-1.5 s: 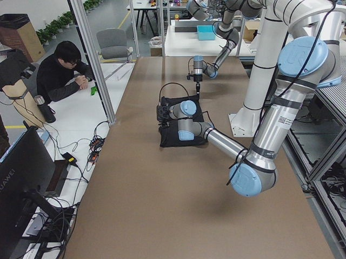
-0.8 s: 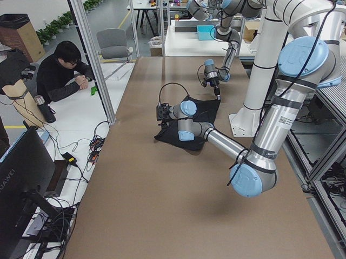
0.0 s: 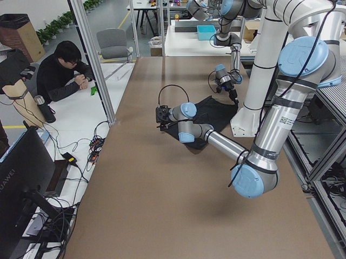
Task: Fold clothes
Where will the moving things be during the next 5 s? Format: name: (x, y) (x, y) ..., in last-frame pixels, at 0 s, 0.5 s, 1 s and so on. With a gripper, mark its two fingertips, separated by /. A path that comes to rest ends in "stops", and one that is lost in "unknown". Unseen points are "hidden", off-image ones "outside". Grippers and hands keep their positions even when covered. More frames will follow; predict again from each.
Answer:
left gripper: (159, 128)/(162, 129) (162, 131)/(165, 131) (165, 135)/(168, 134) (172, 139)/(176, 138) (183, 144)/(186, 142) (193, 148)/(196, 147) (195, 151)/(198, 149) (196, 152)/(198, 151) (196, 150)/(199, 149) (197, 148)/(199, 147) (188, 144)/(190, 143)
right gripper: (236, 105)/(238, 104) (221, 99)/(223, 98) (206, 93)/(208, 92) (197, 89)/(199, 89) (192, 86)/(195, 86) (188, 83)/(190, 84) (186, 82)/(189, 83) stops

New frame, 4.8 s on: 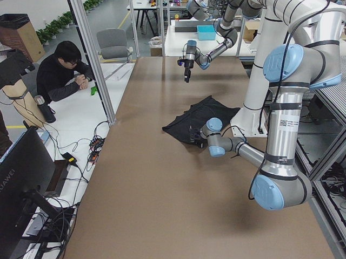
black garment: (201, 121) (191, 123) (182, 125) (173, 127) (171, 128) stops
left gripper: (197, 146)/(200, 146) (178, 141)/(180, 141) (159, 136)/(160, 136) (139, 132)/(141, 131) (133, 131)/(135, 129) (130, 131)/(132, 129) (129, 133)/(132, 131) (129, 135)/(131, 133) (129, 140)/(131, 137) (129, 144)/(131, 141) (129, 145)/(131, 142)
right gripper: (185, 81)/(188, 83) (184, 81)/(187, 82) (183, 81)/(186, 82) (182, 81)/(186, 82) (182, 82)/(185, 83) (180, 84)/(183, 85) (174, 88)/(177, 89) (169, 93)/(171, 94) (168, 104)/(171, 105) (167, 113)/(170, 114) (167, 115)/(170, 115)

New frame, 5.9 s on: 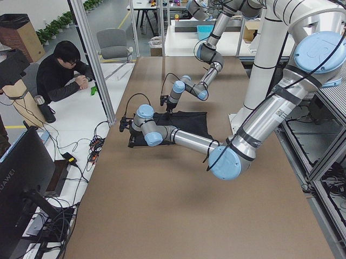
right gripper: (167, 119)/(170, 119) (167, 118)/(169, 118) (167, 117)/(168, 117) (165, 114)/(167, 114) (165, 112)/(166, 112) (164, 110)/(166, 110) (164, 110)/(166, 110) (164, 110)/(166, 110) (164, 110)/(166, 110) stops

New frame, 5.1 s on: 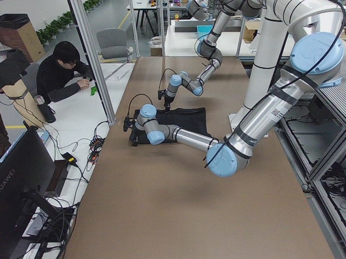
left gripper: (132, 146)/(135, 145) (133, 145)/(135, 144) (133, 145)/(136, 143) (133, 143)/(135, 142) (130, 142)/(133, 140) (127, 143)/(130, 142) (124, 146)/(127, 145) (122, 146)/(126, 146) stops
right gripper: (165, 113)/(168, 113) (166, 111)/(168, 111) (166, 109)/(168, 109) (165, 107)/(167, 108) (163, 106)/(165, 106) (158, 108)/(160, 109) (152, 113)/(154, 114) (150, 114)/(152, 114) (150, 112)/(153, 112) (155, 109)/(157, 110) (162, 108)/(164, 109)

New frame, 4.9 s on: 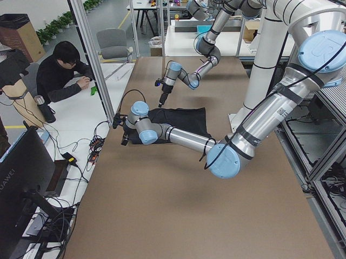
left gripper: (122, 145)/(125, 145) (120, 145)/(124, 146) (120, 145)/(124, 146) (120, 146)/(124, 147) (120, 147)/(124, 148) (121, 149)/(125, 150) (121, 150)/(126, 151) (122, 150)/(126, 152) (122, 150)/(126, 151) (130, 148)/(134, 149) (150, 145)/(154, 145)
right gripper: (158, 107)/(161, 107) (172, 111)/(174, 112) (177, 111)/(179, 111) (181, 108)/(183, 109) (189, 104)/(191, 105) (195, 109)/(197, 110) (195, 111)/(197, 112) (195, 112)/(197, 113) (194, 114)/(196, 115) (194, 114)/(196, 115) (195, 111)/(197, 111)

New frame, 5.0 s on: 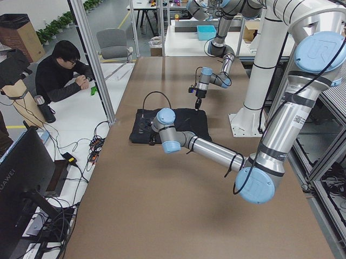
black garment: (170, 126) (170, 126) (170, 126) (170, 125) (170, 125) (170, 125) (170, 125) (170, 125) (170, 124) (170, 124) (176, 121)
left gripper: (150, 145)/(154, 145) (174, 141)/(178, 141) (197, 139)/(201, 138) (202, 139)/(206, 139) (208, 140)/(212, 140) (212, 140)/(215, 141) (211, 140)/(214, 141) (211, 139)/(213, 141) (209, 137)/(212, 138) (208, 133)/(210, 134) (209, 128)/(211, 129)
right gripper: (195, 111)/(197, 111) (194, 110)/(196, 110) (193, 109)/(195, 110) (192, 109)/(194, 109) (191, 109)/(193, 109) (191, 108)/(193, 109) (191, 108)/(193, 109) (191, 108)/(193, 109) (191, 108)/(193, 109) (193, 107)/(195, 108) (201, 103)/(203, 103)

